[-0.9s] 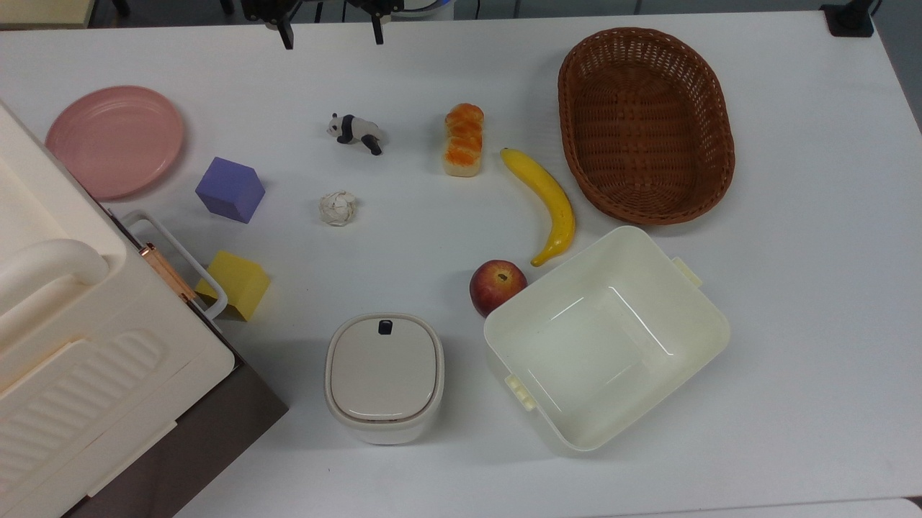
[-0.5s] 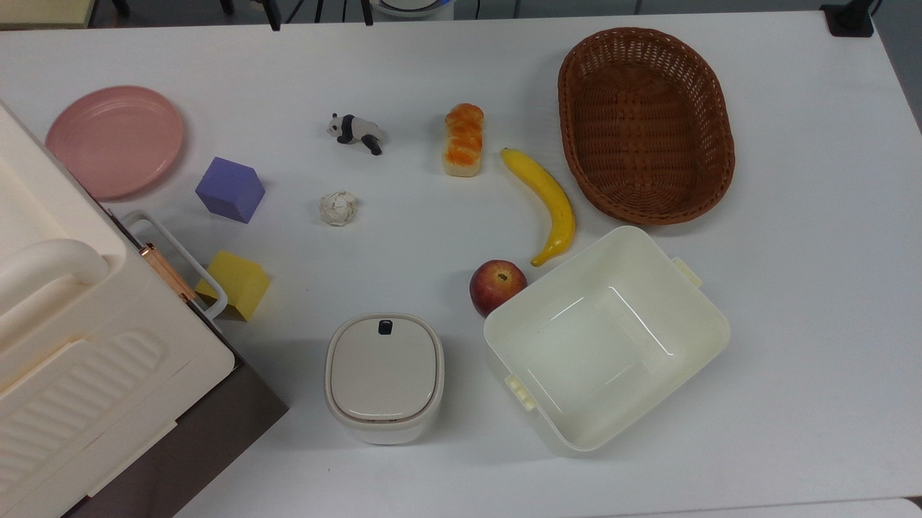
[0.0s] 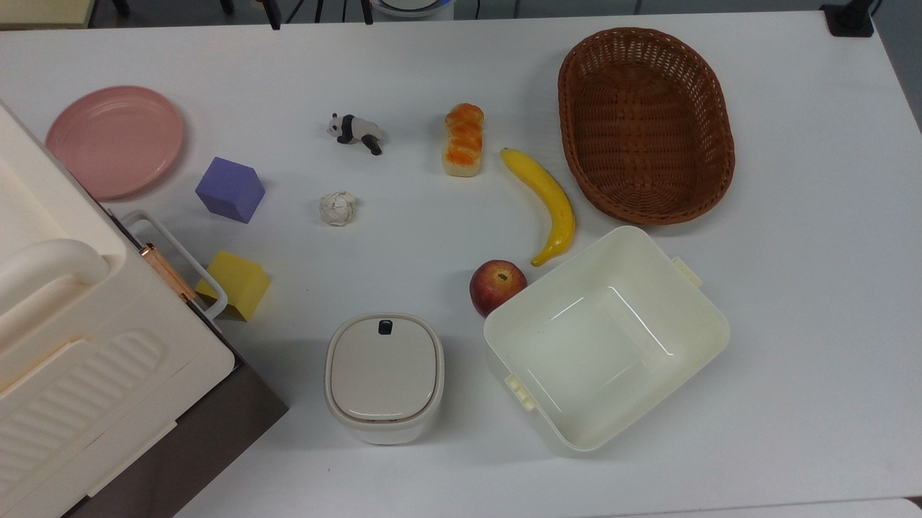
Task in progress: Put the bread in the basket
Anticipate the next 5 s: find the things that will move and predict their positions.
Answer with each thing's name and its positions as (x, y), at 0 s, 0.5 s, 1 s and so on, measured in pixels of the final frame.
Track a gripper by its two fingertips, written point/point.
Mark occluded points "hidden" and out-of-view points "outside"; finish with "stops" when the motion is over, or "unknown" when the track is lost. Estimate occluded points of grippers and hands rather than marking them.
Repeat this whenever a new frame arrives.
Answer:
gripper: (280, 26)/(365, 21) (296, 31)/(378, 24) (390, 57)/(462, 53) (414, 44)/(479, 40) (426, 69)/(489, 63) (442, 96)/(501, 89) (444, 115)/(503, 107) (445, 128)/(502, 120) (444, 134)/(501, 126) (435, 137)/(491, 131) (435, 143)/(477, 139)

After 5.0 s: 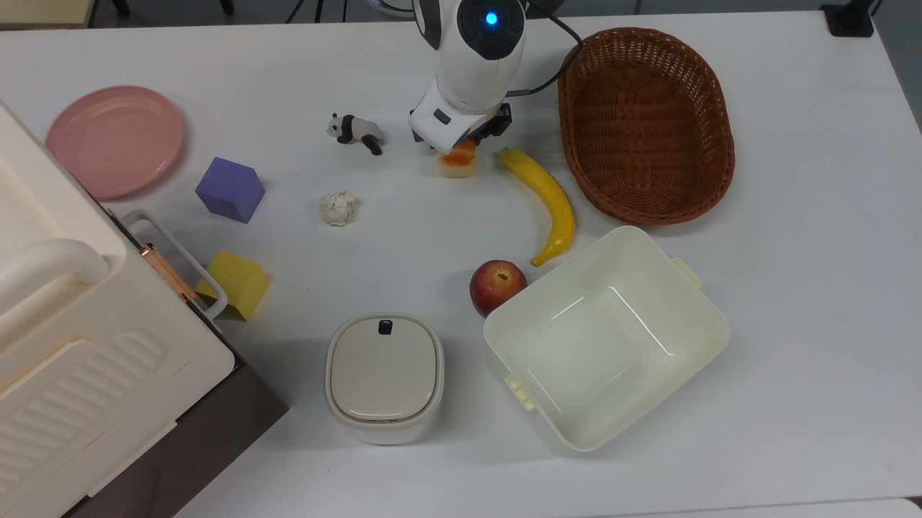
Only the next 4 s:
golden bread roll: (460, 142) (454, 152) (466, 140) (541, 119) (619, 95) (614, 124) (611, 138) stops
gripper: (435, 142)/(478, 139) (448, 149)/(458, 148) (459, 142)/(466, 142) (534, 118)/(542, 117) (619, 92)/(628, 89) (616, 101)/(666, 82) (565, 89)/(626, 79) (412, 35)/(487, 39) (320, 7)/(399, 14)

